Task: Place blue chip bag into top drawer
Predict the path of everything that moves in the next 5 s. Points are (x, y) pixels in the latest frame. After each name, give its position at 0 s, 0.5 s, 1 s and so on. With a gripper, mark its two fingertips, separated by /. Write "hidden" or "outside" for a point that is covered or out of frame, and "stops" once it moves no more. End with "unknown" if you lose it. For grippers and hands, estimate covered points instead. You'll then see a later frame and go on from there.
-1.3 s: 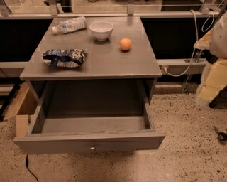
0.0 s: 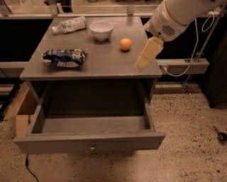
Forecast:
blue chip bag: (63, 58) (63, 58) (63, 58) (63, 58) (63, 58) (63, 58) (65, 57) (64, 53) (71, 47) (77, 51) (78, 59)
robot gripper with yellow fingers: (138, 70)/(144, 27) (125, 70)/(133, 29) (102, 68)/(110, 31) (78, 65)/(87, 33) (69, 67)/(77, 36) (65, 68)/(72, 41) (69, 65)/(72, 57) (73, 60)/(75, 54) (82, 54)/(83, 49) (90, 59)/(90, 53) (90, 66)/(91, 61)

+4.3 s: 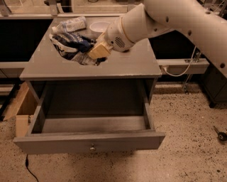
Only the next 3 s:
blue chip bag: (76, 49) (78, 57) (80, 78) (82, 97) (84, 101) (91, 103) (97, 105)
robot gripper with yellow fingers: (89, 56)/(90, 50) (90, 64)/(91, 58) (91, 84)/(92, 79) (91, 103)/(92, 98) (93, 106)/(94, 101) (98, 108)/(99, 103) (103, 109)/(104, 105)

